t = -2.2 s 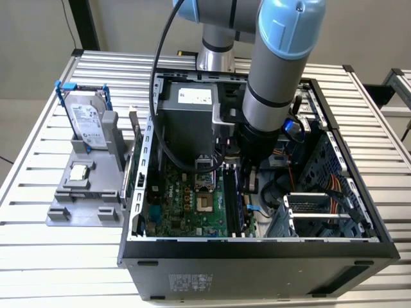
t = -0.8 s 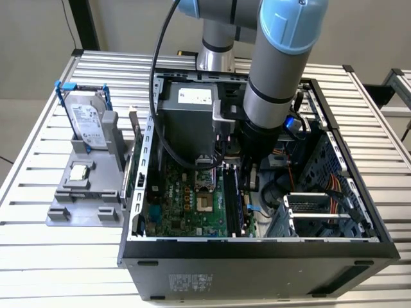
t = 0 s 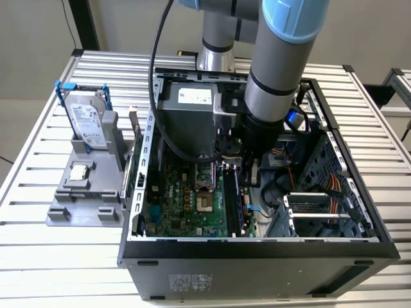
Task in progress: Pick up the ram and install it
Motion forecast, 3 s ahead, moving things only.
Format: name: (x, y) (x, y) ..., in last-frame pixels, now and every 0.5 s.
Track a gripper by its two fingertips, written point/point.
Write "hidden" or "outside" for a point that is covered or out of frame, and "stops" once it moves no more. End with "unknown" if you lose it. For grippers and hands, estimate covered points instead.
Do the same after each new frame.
black robot gripper: (241, 187)/(246, 187) (242, 185)/(246, 185) (242, 184)/(246, 184) (242, 183)/(247, 183) (243, 181)/(247, 181) stops

